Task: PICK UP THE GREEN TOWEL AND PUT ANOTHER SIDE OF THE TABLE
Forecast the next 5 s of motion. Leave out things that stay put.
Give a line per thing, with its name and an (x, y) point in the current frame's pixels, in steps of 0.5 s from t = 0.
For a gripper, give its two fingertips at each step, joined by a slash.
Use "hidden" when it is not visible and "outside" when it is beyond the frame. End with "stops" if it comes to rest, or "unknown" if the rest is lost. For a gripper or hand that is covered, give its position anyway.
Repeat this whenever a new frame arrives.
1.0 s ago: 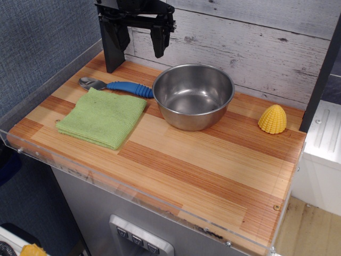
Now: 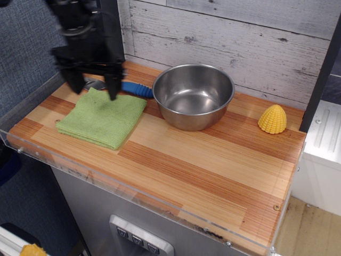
green towel: (103, 118) (103, 118) (103, 118) (104, 119) (109, 125) (151, 148) (215, 170) (237, 182) (237, 180) stops
steel bowl: (193, 97) (193, 97) (193, 97) (193, 97) (193, 97) (195, 96) (205, 96) stops
black robot gripper: (78, 93)/(113, 100) (59, 103)/(94, 107) (69, 117)/(102, 122) (72, 122)/(105, 128) (77, 127)/(110, 133) (120, 145)/(153, 158) (179, 158)/(212, 179) (201, 167)/(234, 190) (200, 154)/(237, 175) (198, 119)/(239, 135) (194, 95)/(238, 109)

